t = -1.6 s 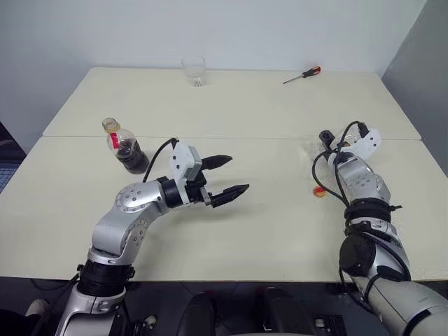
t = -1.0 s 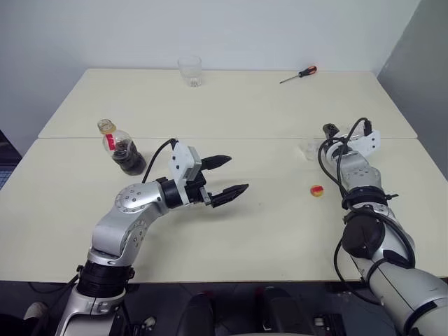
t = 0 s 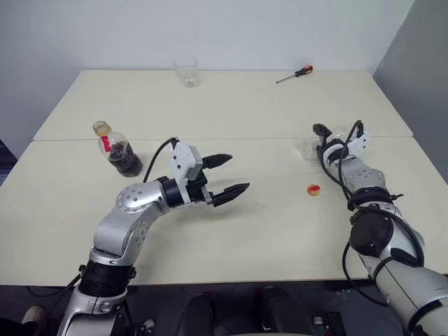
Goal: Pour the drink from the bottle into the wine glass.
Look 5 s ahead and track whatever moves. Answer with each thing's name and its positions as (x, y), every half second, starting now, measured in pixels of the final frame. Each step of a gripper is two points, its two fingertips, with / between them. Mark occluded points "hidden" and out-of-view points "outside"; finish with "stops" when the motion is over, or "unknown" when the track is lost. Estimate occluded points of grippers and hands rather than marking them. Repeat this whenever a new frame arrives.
clear wine glass: (329, 142) (328, 139) (327, 136) (274, 123) (225, 113) (220, 138) (224, 144) (227, 145) (229, 146) stops
plastic drink bottle with red label: (119, 150) (119, 150) (119, 150) (119, 150) (123, 148) (123, 148) (123, 148) (124, 148) (127, 148) stops
left gripper: (232, 157)/(250, 184) (234, 155)/(252, 183) (235, 154)/(253, 182) (196, 170)/(219, 190) (152, 191)/(183, 201) (139, 193)/(173, 200) (146, 189)/(178, 197) (144, 182)/(178, 189) (126, 176)/(161, 178) (106, 167)/(141, 167) (96, 159)/(132, 157)
right gripper: (314, 126)/(332, 143) (311, 131)/(324, 142) (307, 136)/(316, 141) (260, 136)/(270, 137) (221, 136)/(232, 136) (217, 158)/(228, 155) (212, 168)/(230, 159) (219, 181)/(241, 165) (263, 203)/(281, 181) (254, 213)/(270, 181) (253, 213)/(270, 181)

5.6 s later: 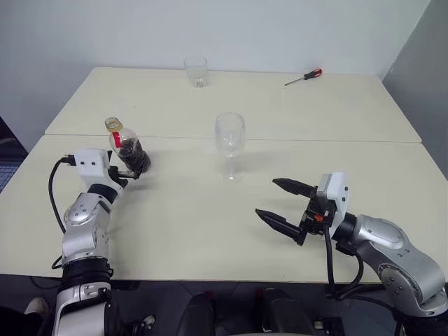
plastic drink bottle with red label: (129, 147) (129, 147) (131, 146) (133, 144) (153, 113) (197, 82) (201, 95) (198, 93) (197, 92) (195, 88) (193, 85)
left gripper: (111, 150)/(145, 153) (116, 142)/(148, 144) (120, 138)/(147, 140) (123, 134)/(147, 135) (145, 105)/(170, 110) (191, 75)/(214, 86) (198, 82)/(214, 105) (199, 80)/(210, 105) (199, 78)/(205, 104) (197, 74)/(200, 100) (196, 72)/(195, 97)
right gripper: (255, 209)/(272, 181) (257, 206)/(274, 178) (256, 206)/(274, 178) (256, 204)/(274, 176) (255, 179)/(273, 150) (244, 129)/(270, 106) (238, 113)/(266, 95) (232, 119)/(259, 99) (229, 126)/(254, 106) (224, 129)/(249, 108) (221, 125)/(246, 104)

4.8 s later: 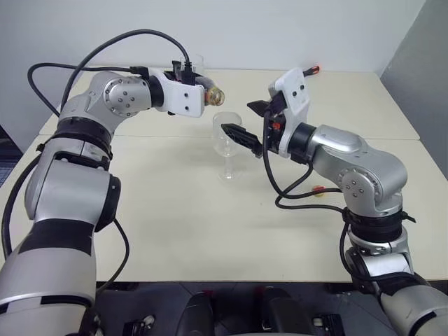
plastic drink bottle with red label: (193, 87) (192, 83) (191, 81) (190, 79) (189, 79) (189, 76) (189, 74) (189, 74) (189, 74) (190, 71) (193, 81)
left gripper: (196, 74)/(197, 99) (197, 70)/(192, 94) (197, 68)/(190, 92) (196, 66)/(189, 90) (196, 66)/(188, 90) (196, 63)/(187, 87) (197, 61)/(186, 85) (197, 61)/(186, 85) (197, 61)/(186, 85) (198, 59)/(187, 82) (196, 67)/(197, 92)
right gripper: (221, 125)/(246, 104) (221, 124)/(246, 104) (221, 123)/(246, 104) (221, 122)/(246, 103) (221, 121)/(246, 102) (221, 120)/(246, 102) (225, 128)/(249, 108) (230, 141)/(253, 120) (240, 144)/(265, 123) stops

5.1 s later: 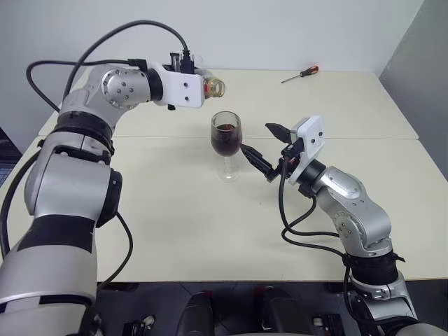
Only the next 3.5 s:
plastic drink bottle with red label: (194, 83) (199, 84) (168, 70) (90, 116) (96, 137) (98, 141) (100, 141) (102, 142)
left gripper: (195, 69)/(199, 94) (195, 74)/(210, 99) (160, 66)/(185, 71) (76, 111)/(101, 108) (83, 131)/(107, 129) (81, 129)/(118, 126) (79, 147)/(114, 144) (87, 171)/(120, 167)
right gripper: (240, 144)/(265, 125) (239, 146)/(262, 125) (233, 164)/(256, 137) (228, 190)/(247, 160) (229, 187)/(248, 159) (231, 181)/(250, 153) (238, 182)/(258, 156) (247, 185)/(268, 162)

